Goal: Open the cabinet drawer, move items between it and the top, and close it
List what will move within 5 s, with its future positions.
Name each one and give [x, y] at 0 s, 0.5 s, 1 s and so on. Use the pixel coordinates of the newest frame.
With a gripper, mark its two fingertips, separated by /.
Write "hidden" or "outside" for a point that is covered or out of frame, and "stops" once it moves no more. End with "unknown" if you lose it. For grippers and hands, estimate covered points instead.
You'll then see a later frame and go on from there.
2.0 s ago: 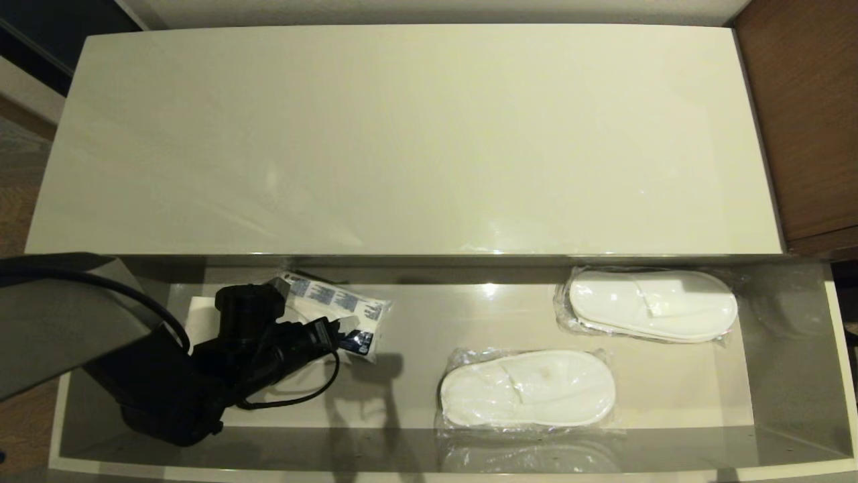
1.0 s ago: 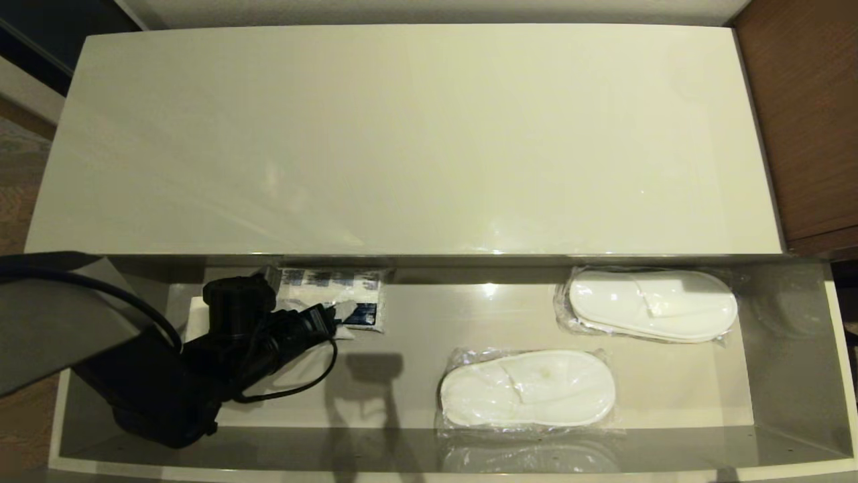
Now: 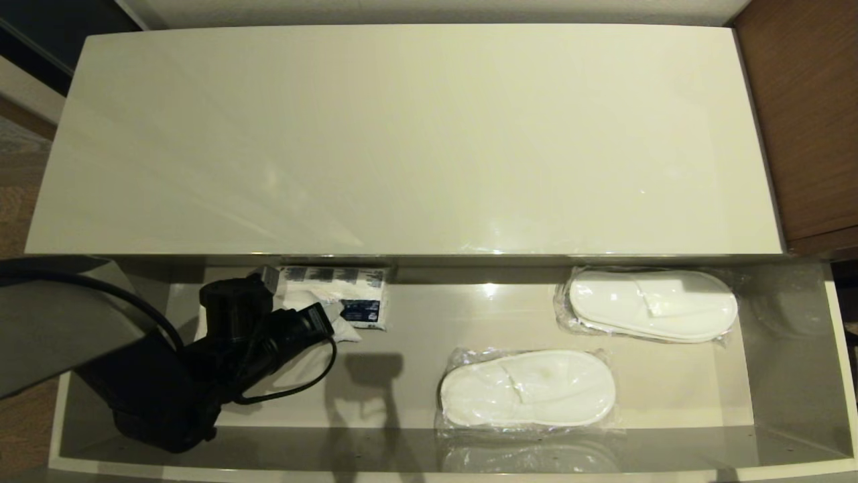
toilet paper roll with loose sheets: [249, 335] [256, 338] [259, 342] [257, 346] [243, 345] [223, 322] [202, 286] [179, 248] [176, 244] [189, 302] [198, 332]
robot gripper: [307, 291]/[359, 338] [302, 293]/[360, 340] [297, 307]/[351, 345] [289, 326]/[323, 349] [269, 329]/[285, 343] [238, 297]/[252, 308] [199, 242]/[215, 253] [154, 183]/[170, 194] [143, 177]/[159, 188] [167, 261]/[182, 276] [181, 310]/[195, 327]

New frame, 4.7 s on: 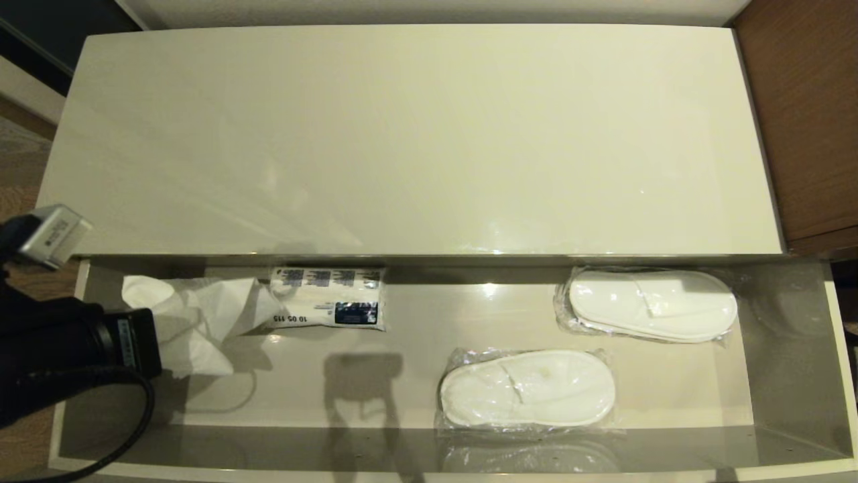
white and blue tissue pack: [327, 298] [327, 298] [327, 298] [327, 298] [327, 298] [327, 298] [327, 298] [327, 301] [325, 327] [323, 359] [323, 361]
toilet paper roll with loose sheets: [194, 326] [199, 336] [204, 345] [213, 354] [232, 359] [240, 360] [241, 360] [241, 362] [239, 387] [236, 418] [236, 420]
robot gripper: [177, 297]/[192, 314] [183, 317]/[197, 333] [189, 338]/[202, 352] [189, 352]/[208, 366] [178, 361]/[224, 374] [108, 379]/[184, 387] outside outside outside outside outside

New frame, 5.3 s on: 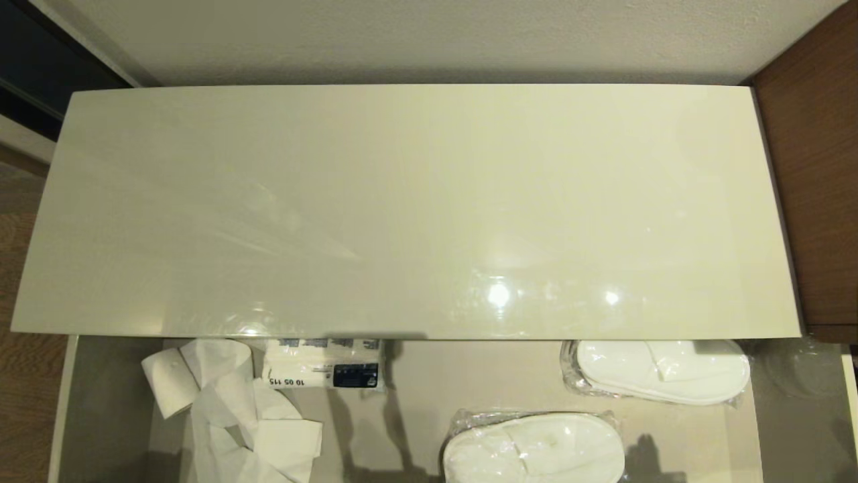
white and blue tissue pack: [323, 361] [323, 358] [325, 338] [327, 313] [329, 289] [331, 265] [332, 240] [335, 201] [337, 182] stops
toilet paper roll with loose sheets: [236, 420] [236, 417] [239, 398] [242, 375] [245, 348] [248, 321] [251, 294] [255, 251] [257, 228] stops

